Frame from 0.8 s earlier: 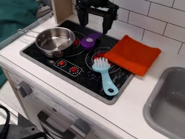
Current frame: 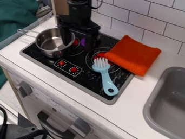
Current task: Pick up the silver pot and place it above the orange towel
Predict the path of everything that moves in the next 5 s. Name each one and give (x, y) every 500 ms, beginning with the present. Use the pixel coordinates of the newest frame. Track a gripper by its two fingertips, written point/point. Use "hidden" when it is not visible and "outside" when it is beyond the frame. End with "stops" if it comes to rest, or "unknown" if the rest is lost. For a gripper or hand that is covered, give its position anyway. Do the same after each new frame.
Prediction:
silver pot: (55, 42) (55, 42) (55, 42) (54, 43) (46, 44) (72, 32) (98, 27) (124, 32) (129, 40) (130, 45) (132, 46)
black robot gripper: (66, 44)/(88, 52) (56, 48)/(77, 55) (51, 50)/(69, 56) (55, 52)/(66, 56) (59, 50)/(63, 51) (86, 40)/(89, 41) (111, 36)/(115, 38) (137, 44)/(140, 46) (140, 52)/(144, 54) (141, 56)/(145, 58) (136, 51)/(147, 57)

